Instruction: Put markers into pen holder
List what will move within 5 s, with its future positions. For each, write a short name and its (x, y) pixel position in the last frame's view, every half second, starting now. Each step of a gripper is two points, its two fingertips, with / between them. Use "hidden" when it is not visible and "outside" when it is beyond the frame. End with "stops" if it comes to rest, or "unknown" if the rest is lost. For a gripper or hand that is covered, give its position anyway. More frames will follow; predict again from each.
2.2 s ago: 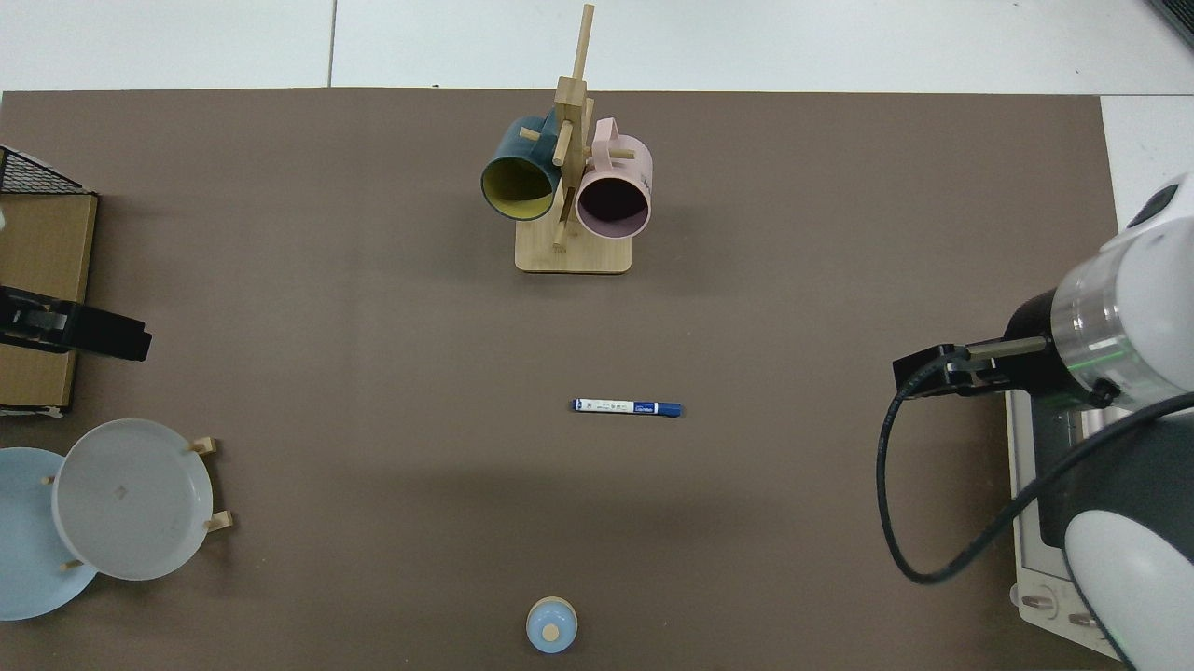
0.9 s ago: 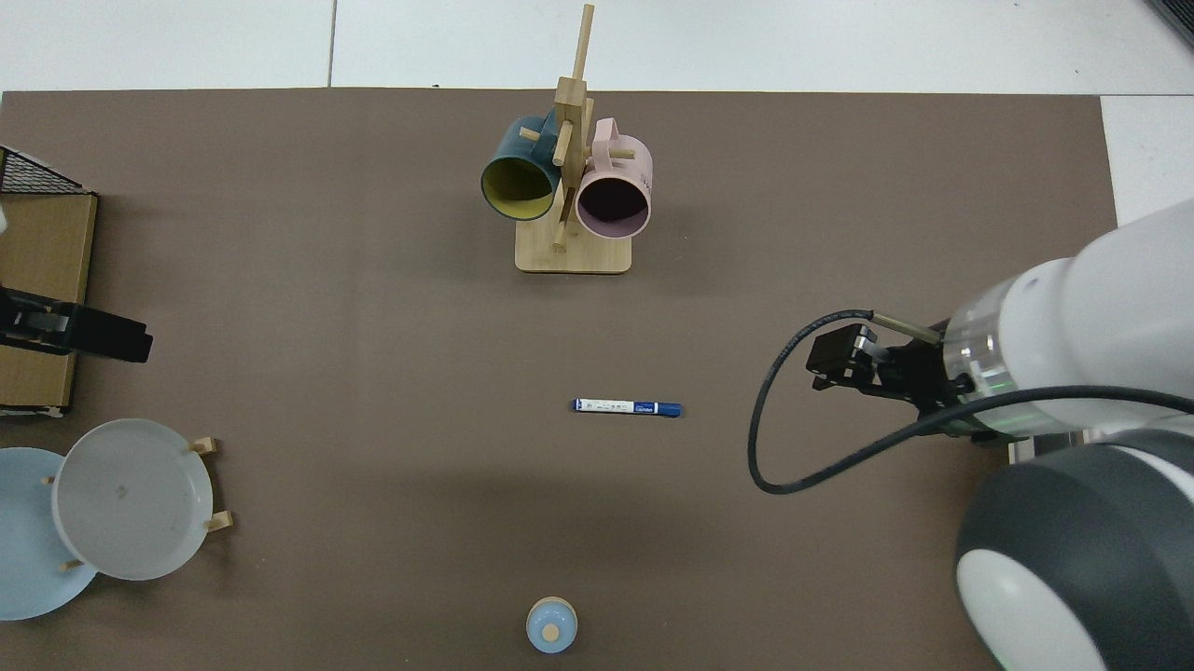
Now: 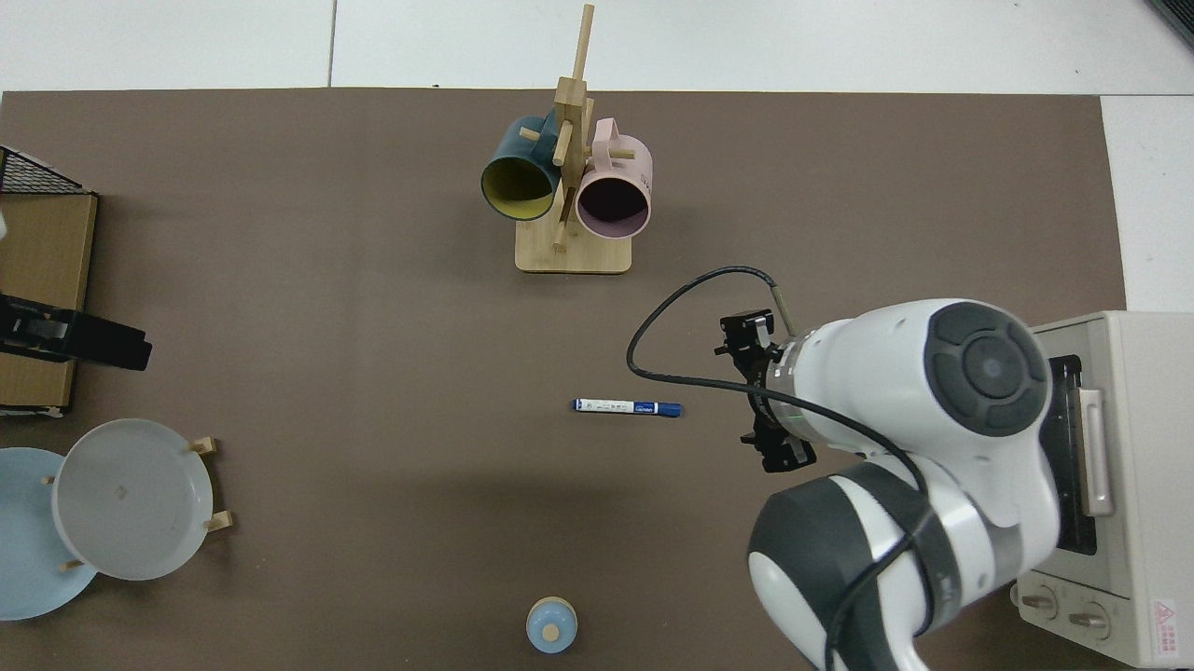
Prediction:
blue and white marker: (627, 406) (627, 406) (627, 406) (627, 406) (627, 406) (627, 406) (627, 406) (628, 405) (630, 407) (637, 408) (666, 406)
robot's left gripper: (139, 356)/(26, 338) (134, 362)/(21, 345) (131, 363)/(18, 347) (131, 371)/(17, 358) (126, 380)/(12, 367) (126, 382)/(12, 369) (125, 386)/(12, 373) (125, 386)/(11, 374) (126, 387)/(12, 374) (131, 387)/(18, 373) (146, 389)/(33, 373)
robot's right gripper: (757, 433)/(730, 352) (694, 436)/(683, 360) (639, 446)/(634, 374) (631, 444)/(624, 376) (636, 440)/(629, 374) (640, 438)/(630, 376) (637, 435)/(627, 376) (632, 420)/(626, 390) (630, 411)/(628, 397) (634, 420)/(632, 406) (670, 410)/(668, 395)

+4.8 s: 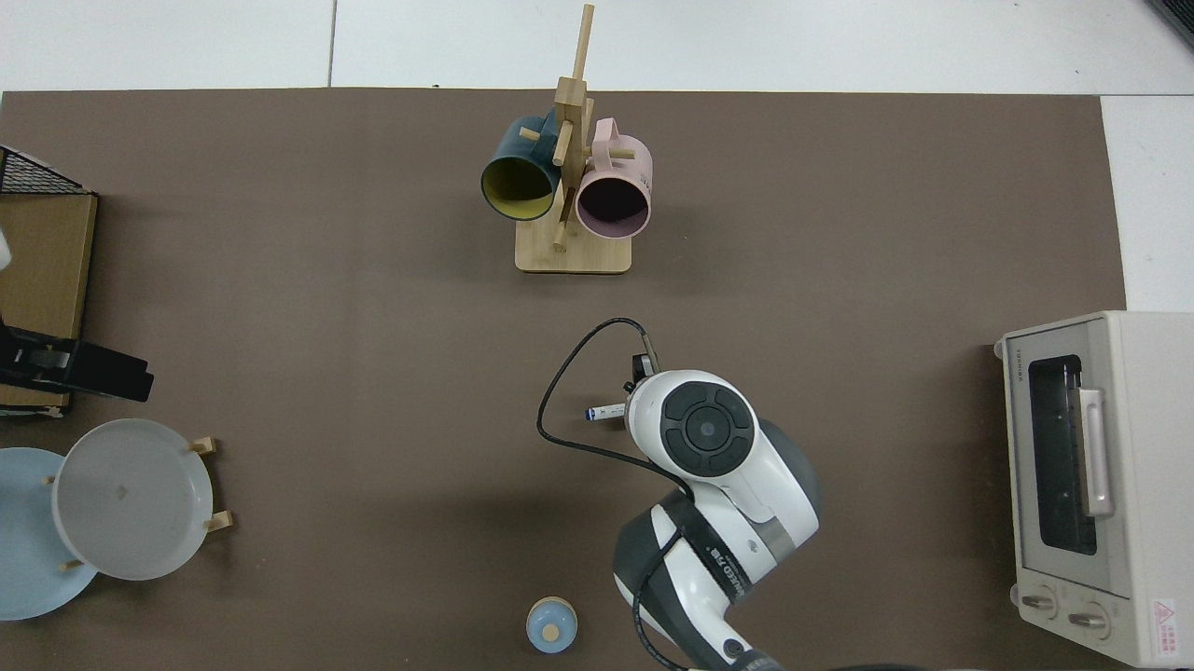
blue and white marker: (645, 406) (693, 407) (724, 413) (714, 429) (679, 421) (619, 407) (586, 412) (574, 412) stops
robot's left gripper: (140, 388)/(27, 373) (167, 392)/(55, 372) (239, 401)/(134, 372) (360, 426)/(279, 361) (445, 413)/(399, 329) (508, 443)/(480, 363) (534, 444)/(512, 377) (549, 453)/(530, 388) (563, 458)/(549, 409) (556, 431)/(550, 412) (556, 430)/(550, 411)
robot's right gripper: (646, 414)/(643, 399) (695, 416)/(693, 400) (741, 429)/(736, 409) (712, 441)/(706, 420) (662, 414)/(660, 392) (619, 422)/(616, 399) (569, 431)/(564, 409) (574, 425)/(568, 404) (579, 421)/(573, 400) (580, 423)/(574, 401) (593, 430)/(577, 374)

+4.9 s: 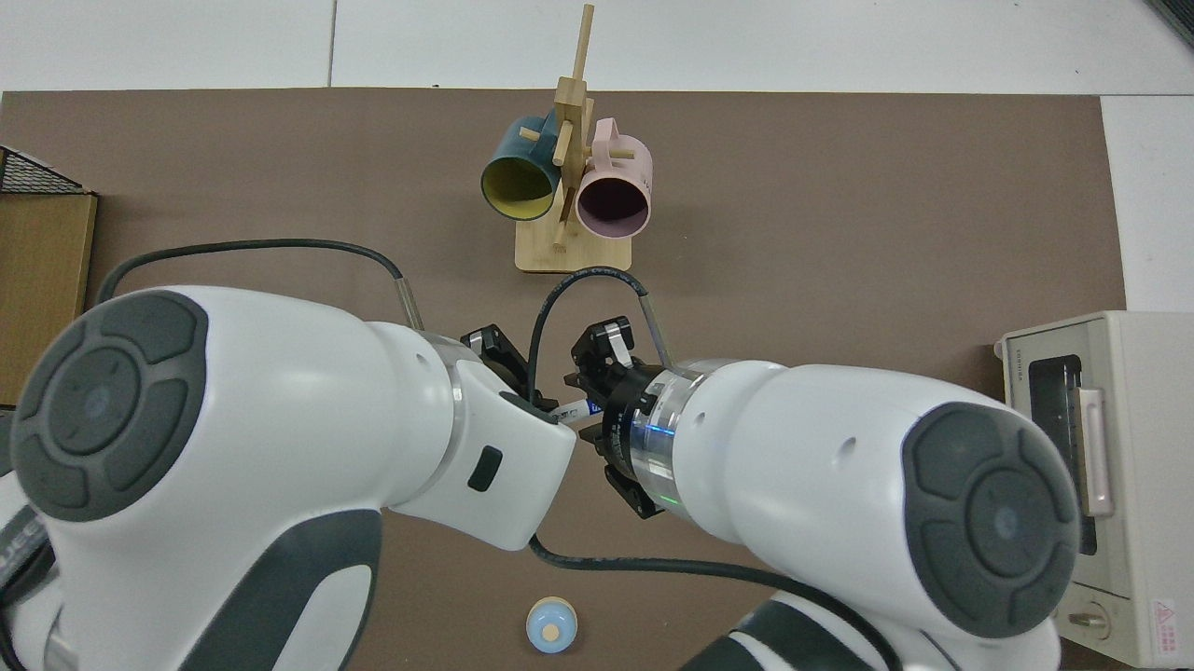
blue and white marker: (567, 414) (572, 406) (561, 388) (513, 363) (463, 355) (421, 356) (389, 366) stops
robot's left gripper: (556, 430)/(551, 411) (554, 428)/(549, 410) (531, 411)/(525, 392) (489, 389)/(482, 371) (439, 383)/(431, 366) (367, 393)/(357, 376) (355, 399)/(345, 382) stops
robot's right gripper: (587, 425)/(576, 386) (617, 449)/(589, 345) (736, 454)/(677, 365) (827, 453)/(738, 399) (943, 410)/(843, 397) (1023, 381)/(923, 387) (1073, 329)/(965, 337) (1090, 313)/(982, 319) (1088, 359)/(981, 364) stops

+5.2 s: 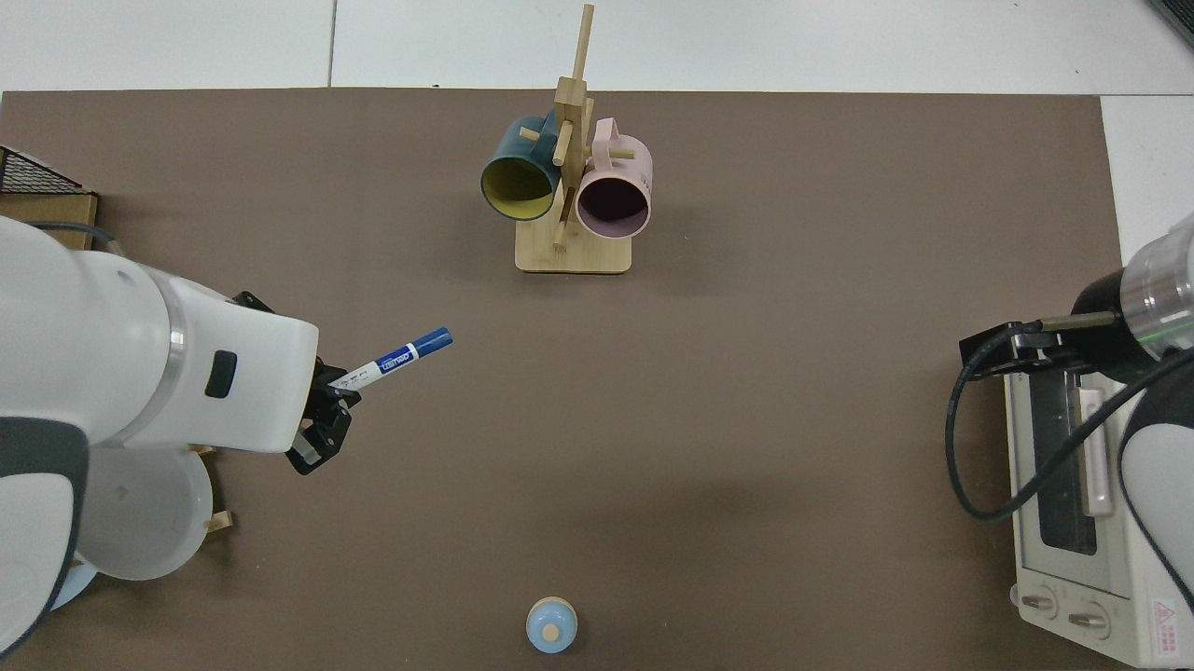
blue and white marker: (381, 367) (368, 362) (265, 349) (112, 337) hidden hidden hidden hidden hidden hidden hidden
robot's left gripper: (347, 399)/(337, 383) (339, 397)/(329, 380) (260, 377)/(249, 362) outside outside outside outside outside outside outside outside

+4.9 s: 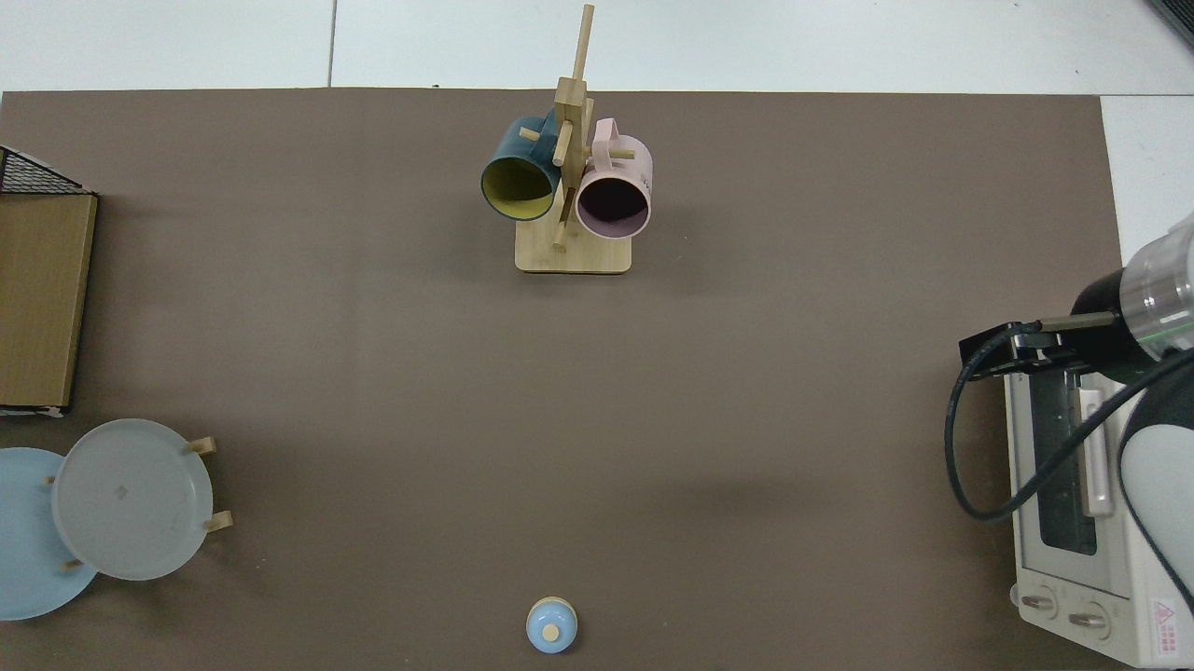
robot's left gripper: outside outside outside outside outside outside outside (189, 398)/(89, 364) (189, 359)/(84, 334) (158, 353)/(49, 331) (156, 346)/(45, 324)

